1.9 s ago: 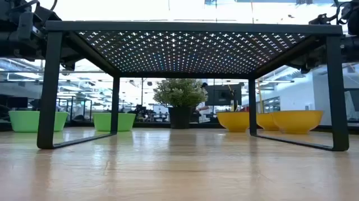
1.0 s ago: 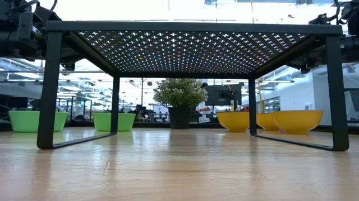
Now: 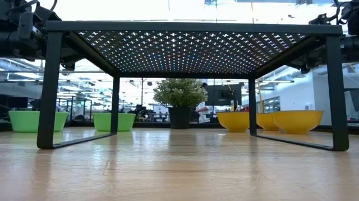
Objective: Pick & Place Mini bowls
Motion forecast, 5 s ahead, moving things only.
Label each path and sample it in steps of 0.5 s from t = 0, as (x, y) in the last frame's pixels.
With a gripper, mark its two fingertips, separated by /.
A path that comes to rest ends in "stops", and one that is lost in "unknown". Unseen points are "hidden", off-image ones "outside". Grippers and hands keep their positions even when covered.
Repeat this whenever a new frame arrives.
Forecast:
robot's right gripper: (269, 68)/(269, 69) (269, 68)/(269, 69) (269, 68)/(269, 69) (269, 68)/(269, 69) (270, 54)/(270, 55) (276, 53)/(276, 54) (281, 68)/(282, 68) (277, 58)/(279, 59) (254, 65)/(262, 63) (265, 92)/(273, 93) (266, 99)/(274, 100)

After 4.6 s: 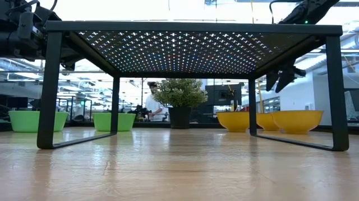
robot's right gripper: (264, 92)/(273, 93) (262, 99)/(269, 100) (257, 109)/(263, 109) (258, 119)/(264, 118) (261, 119)/(265, 118) (261, 119)/(264, 118) (262, 119)/(264, 118) (262, 119)/(263, 118) (261, 118)/(262, 118) (259, 118)/(260, 118) (254, 116)/(254, 116)

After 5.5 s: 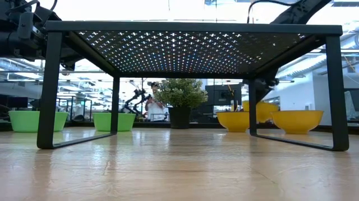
yellow mini bowl: (261, 112) (252, 97) (241, 89) (235, 65) (223, 32) (214, 12) (233, 15) (237, 25) (240, 34) (242, 39) (242, 40)
robot's right gripper: (247, 104)/(248, 104) (241, 90)/(241, 90) (231, 80)/(231, 80) (219, 60)/(219, 60) (217, 27)/(217, 27) (212, 9)/(212, 9) (226, 15)/(226, 15) (230, 22)/(230, 22) (234, 36)/(234, 36) stops

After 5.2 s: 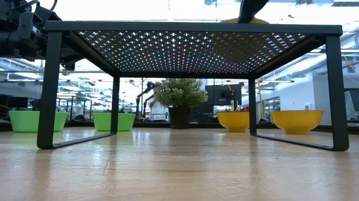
robot's right gripper: (236, 41)/(236, 41) (238, 48)/(238, 48) (236, 48)/(236, 48) (238, 49)/(238, 49) (235, 43)/(235, 43) (236, 21)/(236, 24) outside/(244, 3) (254, 4)/(255, 9) (258, 10)/(259, 13) (261, 12)/(263, 13) (263, 18)/(267, 19)

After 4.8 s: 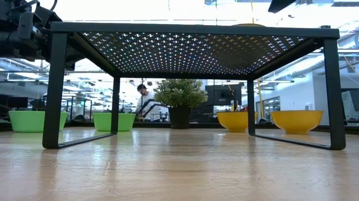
robot's right gripper: (264, 18)/(268, 18) (262, 16)/(268, 14) (247, 42)/(252, 40) (238, 27)/(243, 26) (256, 21)/(262, 19) (260, 22)/(264, 22) (264, 13)/(266, 15) (273, 75)/(275, 77) (284, 102)/(286, 103) (283, 106)/(284, 106) (287, 115)/(288, 114)

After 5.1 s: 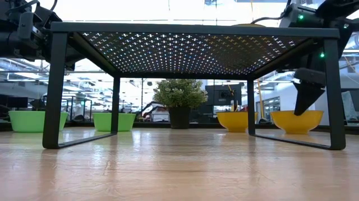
yellow mini bowl: (297, 121) (297, 121) (299, 121) (301, 122) (304, 122) (308, 122) stops
robot's right gripper: (287, 115)/(288, 115) (288, 115)/(289, 115) (289, 116)/(290, 116) (290, 116)/(291, 116) (290, 116)/(291, 116) (294, 117)/(295, 117) (291, 116)/(292, 116) (286, 108)/(288, 107) (297, 110)/(298, 110) (301, 115)/(302, 114) (302, 115)/(304, 115)

